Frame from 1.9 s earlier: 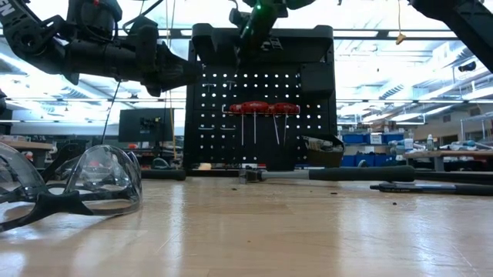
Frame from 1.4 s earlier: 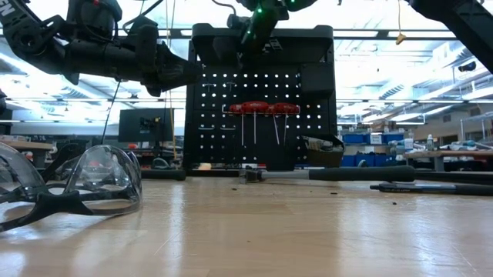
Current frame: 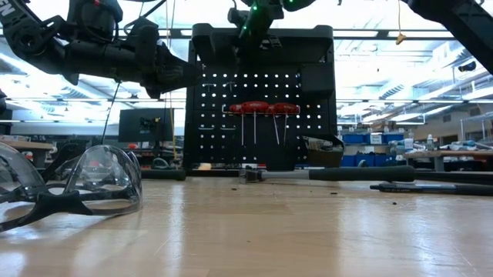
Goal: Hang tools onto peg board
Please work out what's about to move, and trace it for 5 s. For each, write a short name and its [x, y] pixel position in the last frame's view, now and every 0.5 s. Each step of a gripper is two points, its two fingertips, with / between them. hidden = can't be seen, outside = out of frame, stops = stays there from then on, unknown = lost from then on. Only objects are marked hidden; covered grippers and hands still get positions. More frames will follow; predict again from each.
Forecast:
thin metal tool: [236, 68] [235, 69] [234, 69] [231, 68] [228, 66] [226, 66] [221, 66] [216, 66] [209, 61] stops
robot's left gripper: [200, 81]/[202, 73] [200, 80]/[203, 73] [200, 81]/[202, 73] [200, 81]/[202, 73] [200, 82]/[202, 73] [200, 82]/[202, 73] [200, 82]/[202, 73] [199, 83]/[200, 75] [182, 70]/[183, 63] [184, 69]/[186, 65] [194, 39]/[200, 38]
robot's right gripper: [239, 66]/[239, 66] [238, 64]/[238, 64] [234, 60]/[235, 60] [229, 65]/[232, 66] [224, 66]/[228, 67] [221, 71]/[225, 72] [213, 68]/[219, 72] [209, 70]/[218, 75] [232, 58]/[242, 59] [266, 70]/[275, 68] [279, 88]/[286, 90]

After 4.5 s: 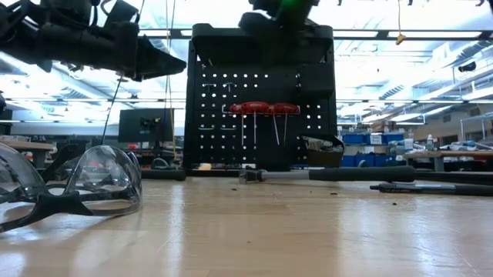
robot's left gripper: [184, 69]/[186, 65] [194, 39]/[200, 38] [203, 45]/[213, 48] [209, 55]/[220, 57] [208, 60]/[220, 60] [213, 64]/[225, 65] [220, 64]/[229, 63] [225, 65]/[234, 64] [230, 66]/[238, 64] stops
robot's right gripper: [266, 70]/[275, 68] [279, 88]/[286, 90] [271, 93]/[276, 95] [273, 100]/[278, 102] [274, 102]/[277, 104] [275, 105]/[278, 107] stops

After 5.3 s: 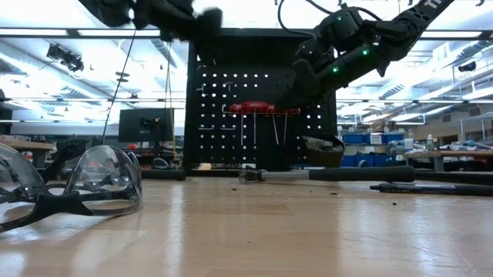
robot's left gripper: [210, 37]/[219, 37] [193, 32]/[201, 32] [190, 56]/[197, 58] [192, 64]/[202, 74] [200, 69]/[205, 77] [207, 71]/[208, 73] [201, 68]/[201, 68] [203, 61]/[203, 61] [207, 60]/[208, 60] [208, 59]/[208, 59] [205, 62]/[205, 62]

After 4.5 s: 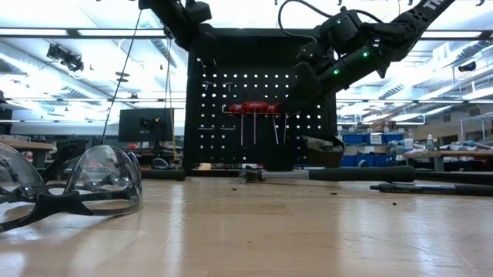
robot's right gripper: [278, 109]/[280, 110] [278, 109]/[280, 110] [277, 108]/[280, 110] [277, 108]/[279, 109] [277, 108]/[279, 109] [279, 111]/[281, 113] [279, 111]/[281, 113] [281, 114]/[283, 116] [281, 116]/[283, 116] stops

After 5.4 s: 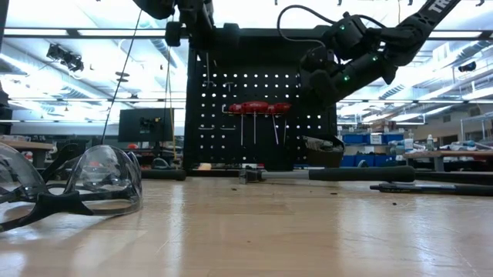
robot's left gripper: [209, 51]/[209, 51] [209, 52]/[209, 52] [206, 56]/[212, 57] [203, 33]/[213, 34] [208, 39]/[215, 43] [199, 63]/[207, 65] [182, 68]/[189, 67] [179, 73]/[187, 71] stops
robot's right gripper: [282, 116]/[282, 117] [281, 111]/[282, 112] [281, 110]/[281, 111] [281, 110]/[281, 111] [281, 107]/[283, 106] [252, 63]/[254, 62] [222, 66]/[224, 62] [217, 57]/[219, 50] [215, 53]/[217, 44] [214, 62]/[216, 53] [216, 66]/[218, 60]

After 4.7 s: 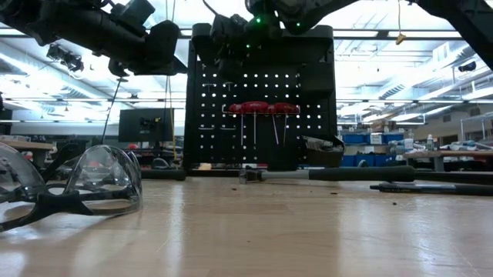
robot's right gripper: [215, 64]/[217, 56] [213, 66]/[214, 61] [214, 65]/[215, 64] [221, 70]/[221, 69] [213, 70]/[216, 61] [212, 68]/[215, 62] [211, 65]/[211, 64] [213, 66]/[214, 65] [219, 69]/[219, 68] [226, 72]/[227, 70] [225, 78]/[230, 69]

